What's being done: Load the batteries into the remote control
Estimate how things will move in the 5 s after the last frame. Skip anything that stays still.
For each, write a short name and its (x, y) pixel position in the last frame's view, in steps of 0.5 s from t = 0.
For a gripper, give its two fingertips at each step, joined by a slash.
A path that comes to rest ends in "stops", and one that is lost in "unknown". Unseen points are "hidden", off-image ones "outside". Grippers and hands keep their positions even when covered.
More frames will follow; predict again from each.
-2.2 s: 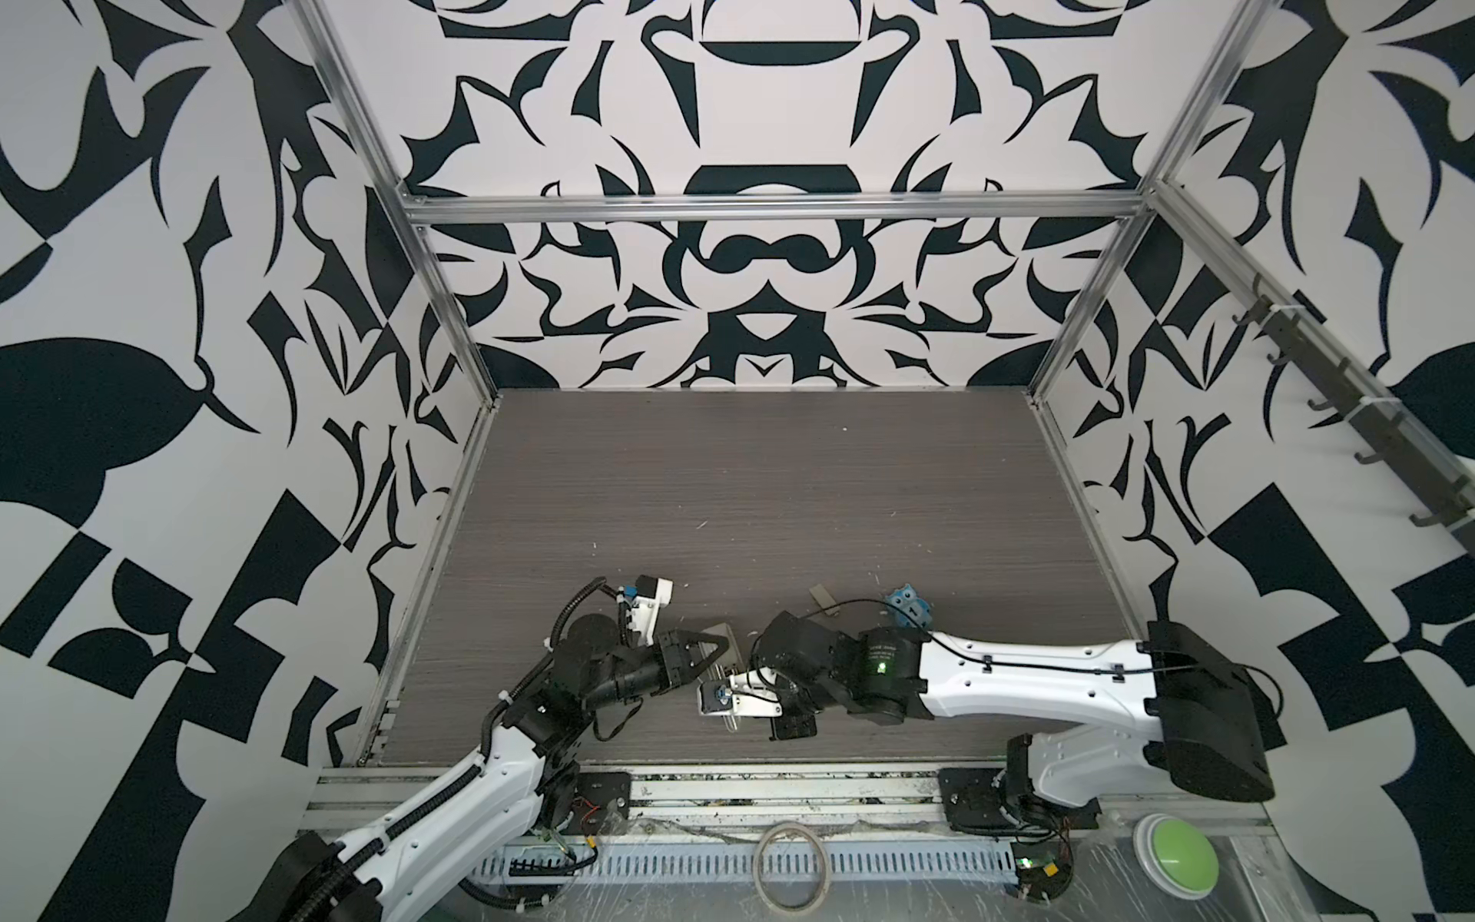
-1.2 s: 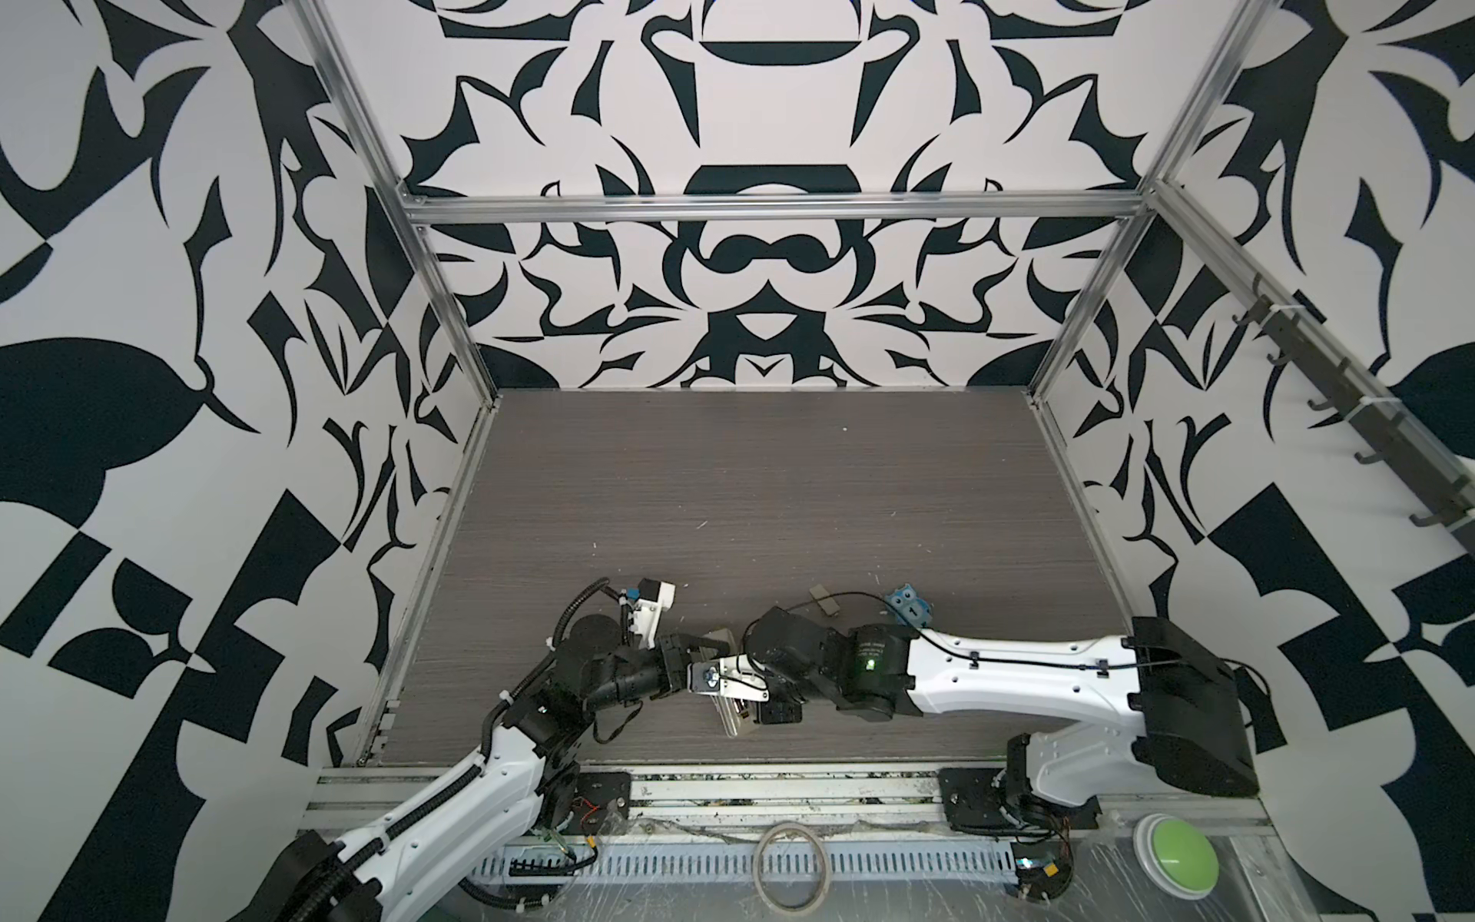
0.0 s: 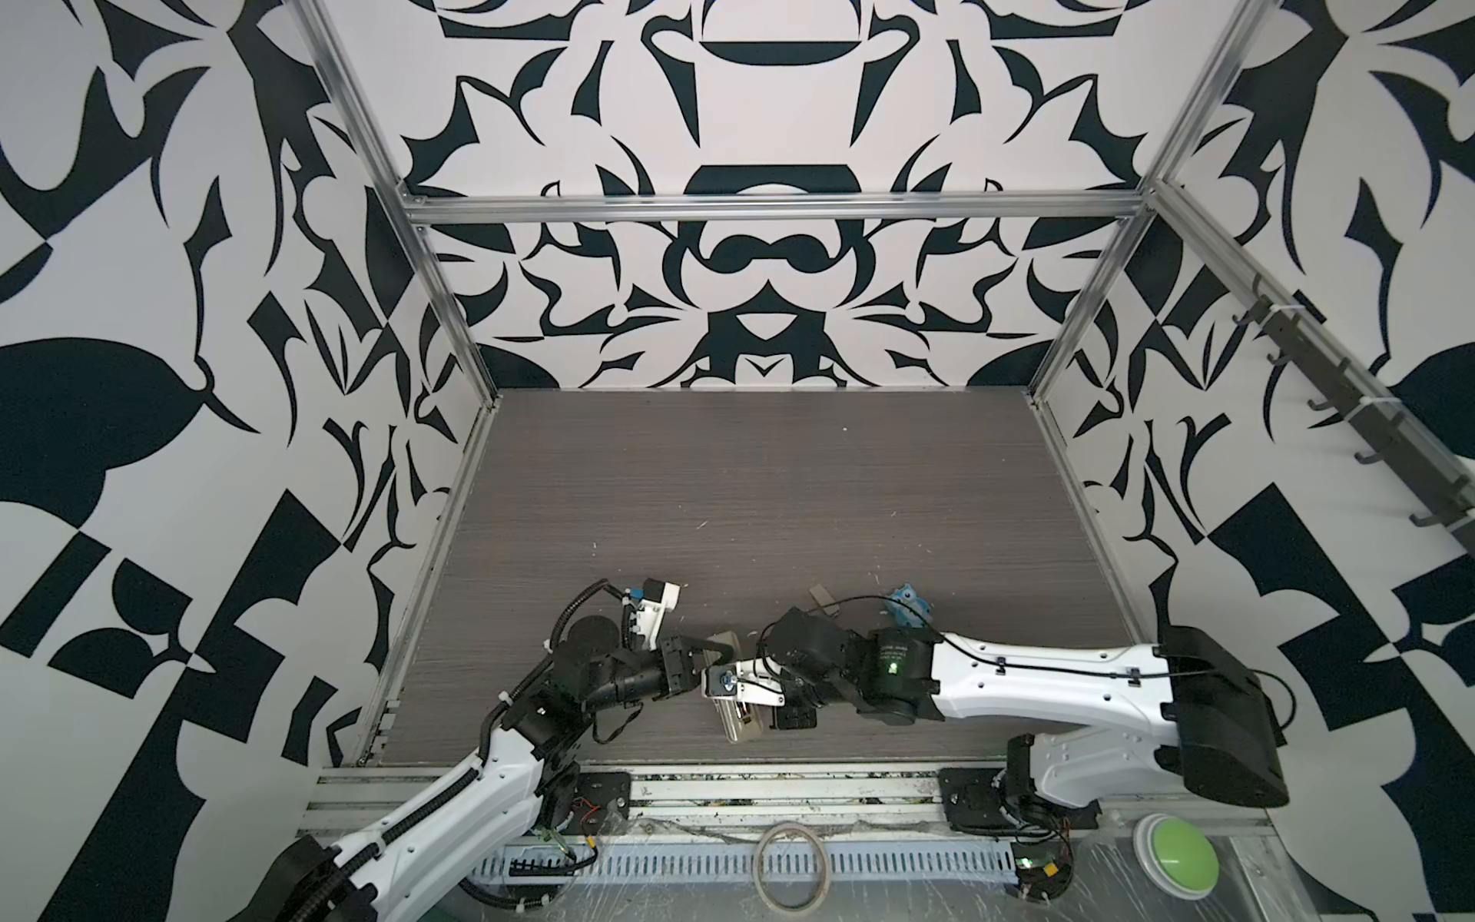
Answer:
beige remote control: (737, 687) (728, 685) (726, 682) (719, 664) stops
robot's left gripper: (727, 655)/(732, 653) (720, 657)/(726, 655) (720, 653)/(725, 650) (707, 637)/(713, 634) (712, 634)/(718, 631) stops
robot's right gripper: (741, 687)/(741, 686) (733, 681)/(733, 680) (738, 678)/(741, 660) (785, 615)/(811, 577) (817, 618)/(852, 588) (813, 620)/(845, 595) (812, 616)/(838, 597) (815, 614)/(835, 600) (819, 611)/(831, 602) (818, 611)/(829, 603) (803, 620)/(817, 609)

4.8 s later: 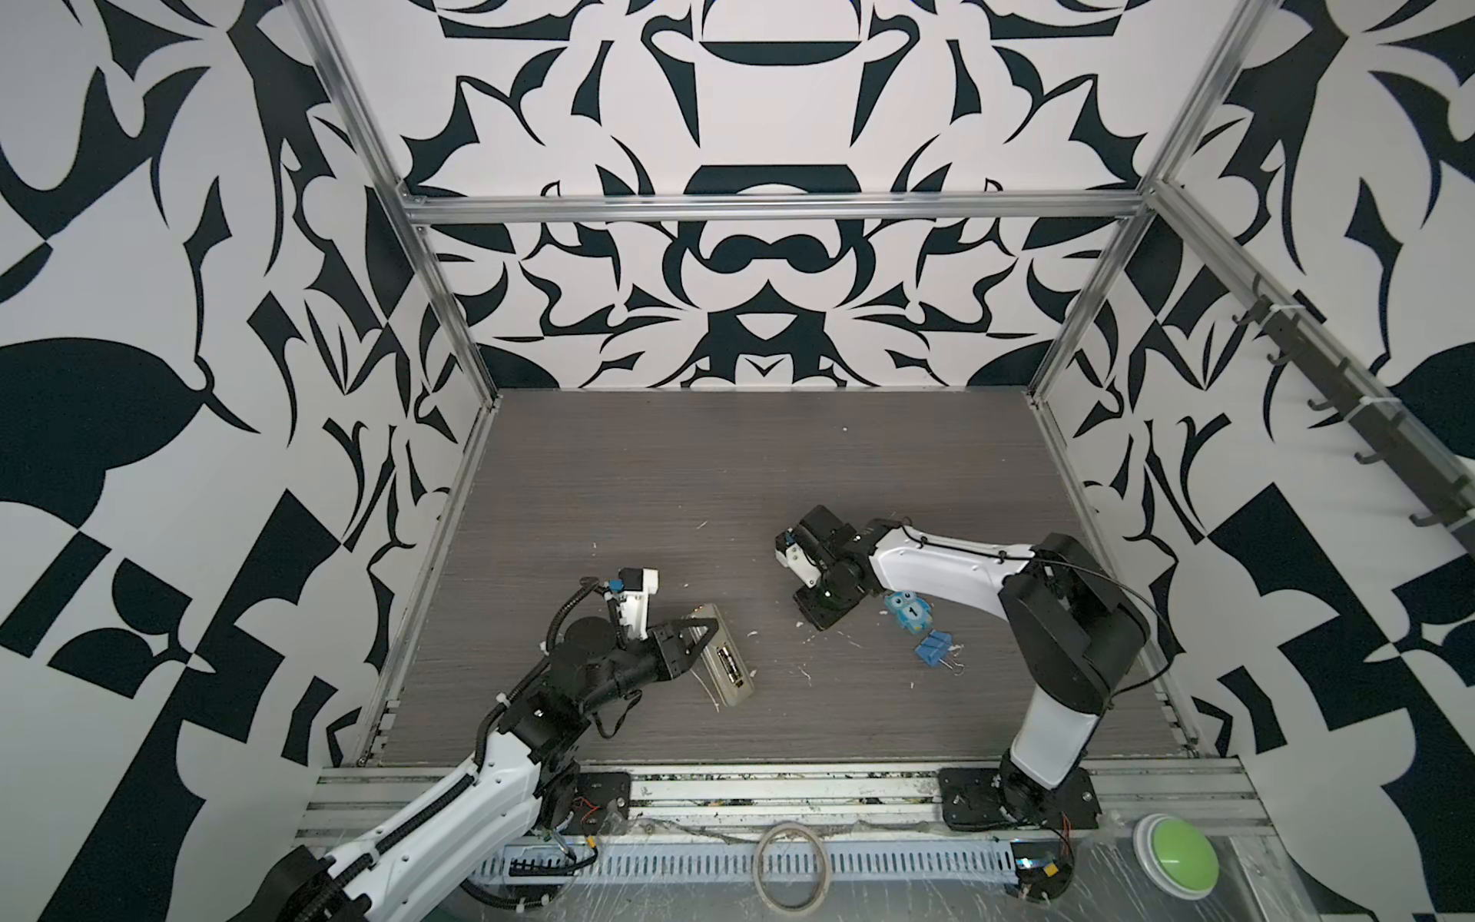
beige remote control: (719, 655) (719, 652) (719, 652) (719, 652) (717, 652) (717, 645) (717, 635) (710, 625) stops
beige battery cover: hidden hidden hidden hidden hidden hidden (779, 602) (762, 606) (739, 615) (731, 619) (723, 622)
robot's left gripper: (710, 626)/(716, 625) (708, 623)/(714, 621) (708, 623)/(714, 621) (708, 623)/(714, 622) (708, 624)/(714, 622) (705, 616)/(711, 614) (702, 608)/(708, 606) (695, 600)/(701, 598) stops
robot's right gripper: (808, 618)/(819, 609) (798, 623)/(820, 606) (806, 624)/(825, 609) (810, 625)/(826, 612) (811, 625)/(823, 615) (806, 624)/(816, 615) (791, 622)/(800, 612) (772, 627)/(781, 615) (750, 638)/(759, 625) (737, 646)/(745, 634) (727, 645)/(735, 633)

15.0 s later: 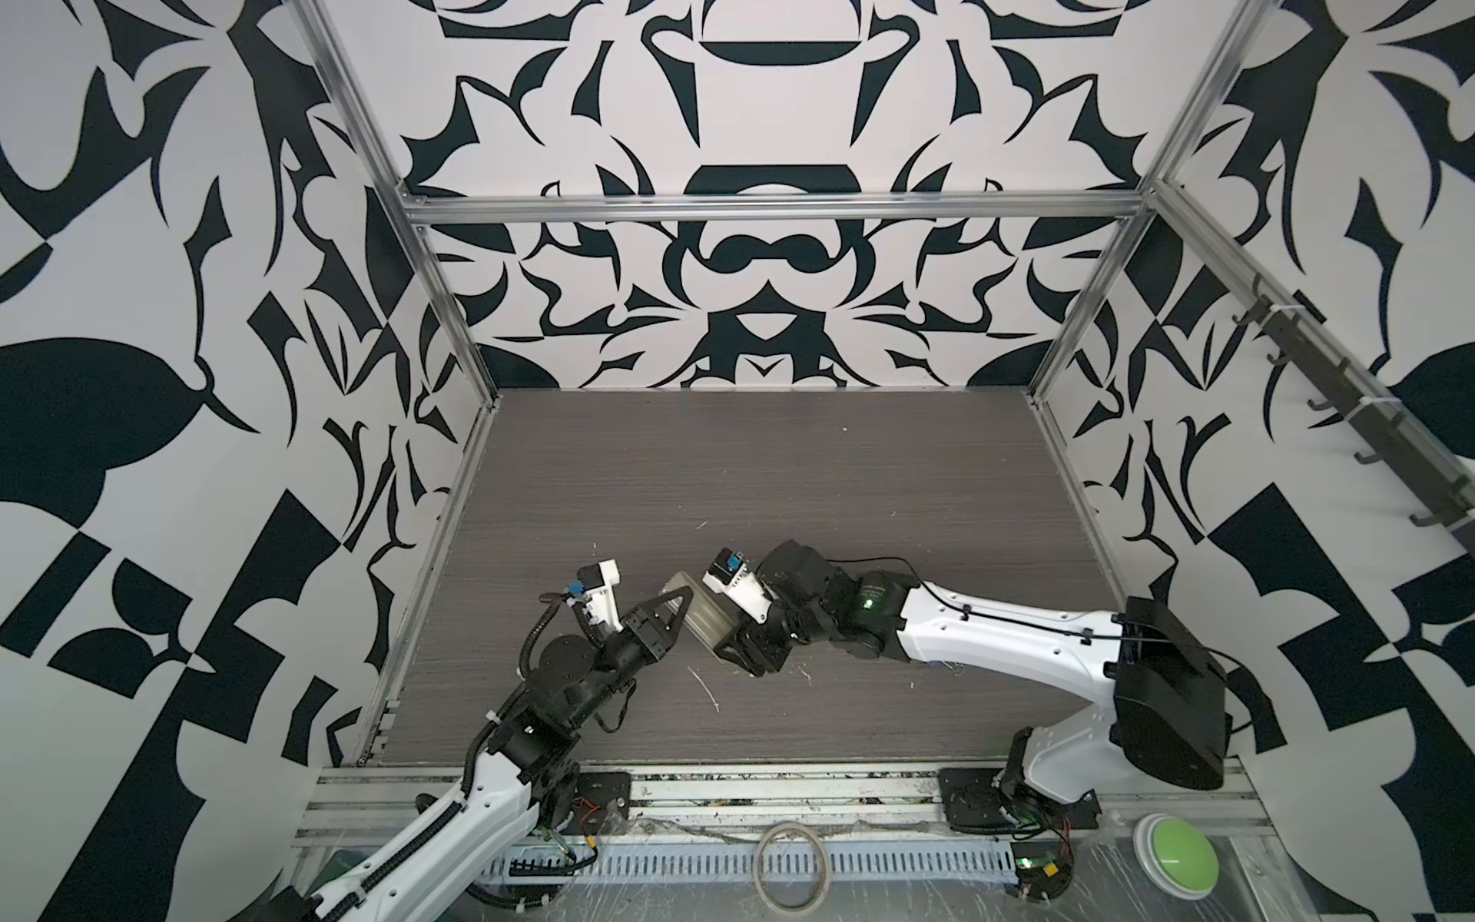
beige remote control: (703, 618) (701, 618) (702, 617) (709, 606) (719, 587) (716, 583) (715, 573) (716, 570) (721, 569) (706, 567) (686, 571)
beige battery cover: (712, 627) (710, 627) (711, 626) (718, 615) (726, 596) (723, 592) (722, 583) (723, 579) (728, 579) (715, 576) hidden
robot's left gripper: (686, 594)/(690, 591) (686, 594)/(690, 592) (685, 594)/(689, 592) (675, 603)/(697, 597) (690, 595)/(713, 606) (718, 579)/(736, 599) (721, 578)/(734, 600) (726, 580)/(735, 595) (728, 579)/(736, 593) (712, 570)/(724, 580) (686, 576)/(706, 577)
robot's right gripper: (716, 653)/(738, 619) (716, 659)/(735, 629) (716, 657)/(734, 629) (725, 645)/(742, 619) (730, 635)/(744, 613) (730, 637)/(734, 615) (729, 632)/(729, 612) (728, 630)/(728, 609) (730, 629)/(731, 608) (738, 636)/(756, 599) (760, 623)/(792, 585)

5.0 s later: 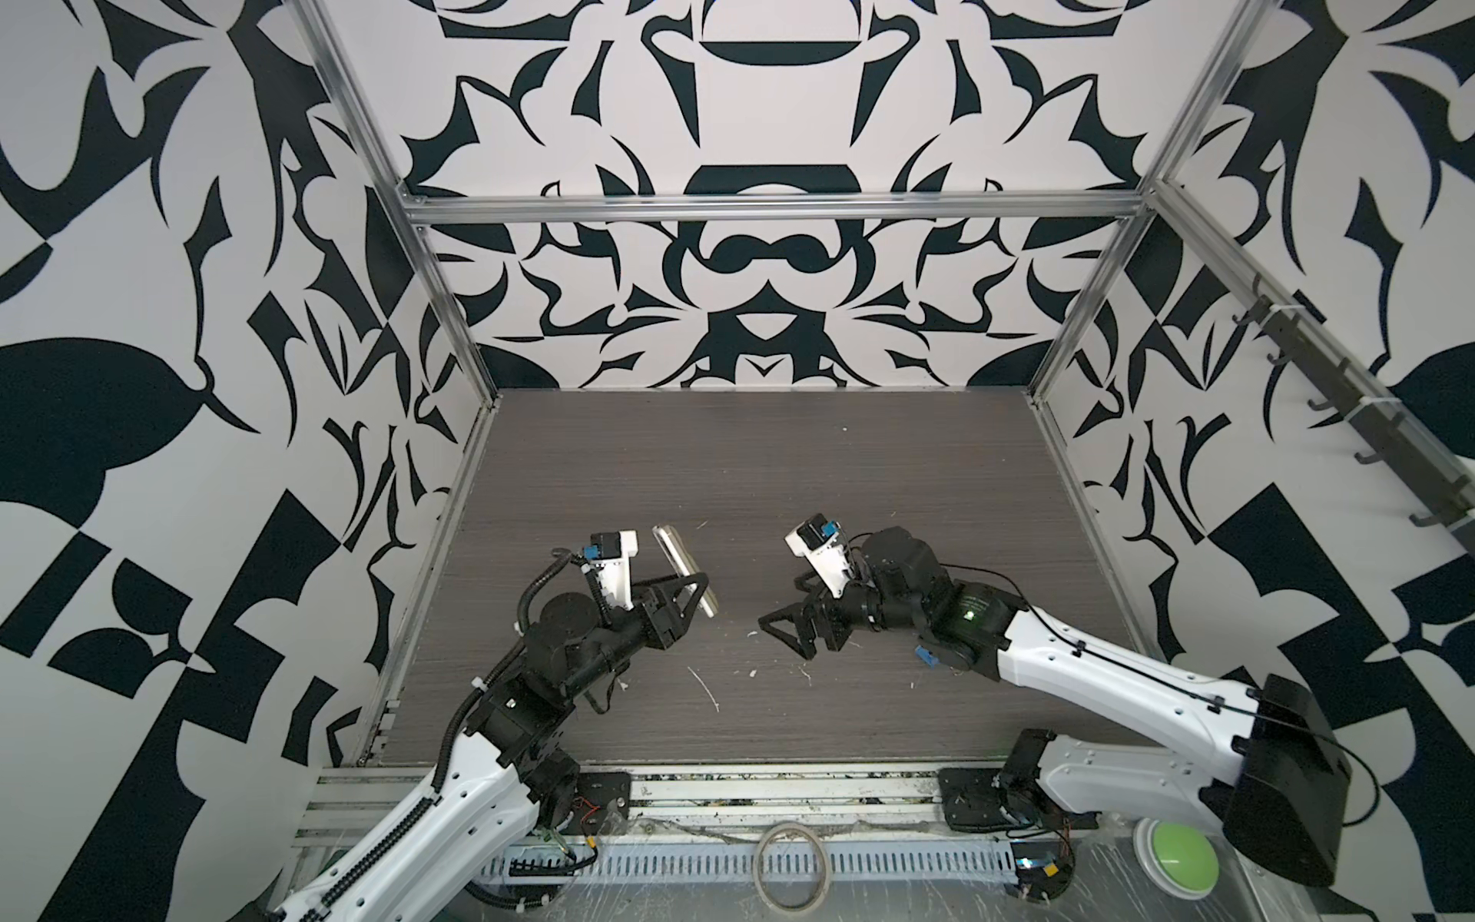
beige remote control: (685, 572) (677, 591) (676, 604) (673, 615) (677, 616) (681, 615) (685, 614) (691, 609) stops
robot's left gripper: (685, 578)/(705, 578) (672, 601)/(697, 596) (671, 618)/(697, 610) (668, 630)/(694, 620) (670, 633)/(696, 623) (675, 631)/(702, 621) (681, 630)/(708, 623) (690, 622)/(718, 615) (695, 616)/(723, 610) (695, 616)/(723, 610) (681, 627)/(730, 619)
robot's right gripper: (762, 622)/(795, 584) (773, 609)/(811, 574) (775, 605)/(815, 571) (776, 603)/(816, 570) (779, 602)/(820, 570) (781, 603)/(822, 572) (782, 602)/(823, 571) (785, 602)/(826, 572) (790, 604)/(831, 574) stops

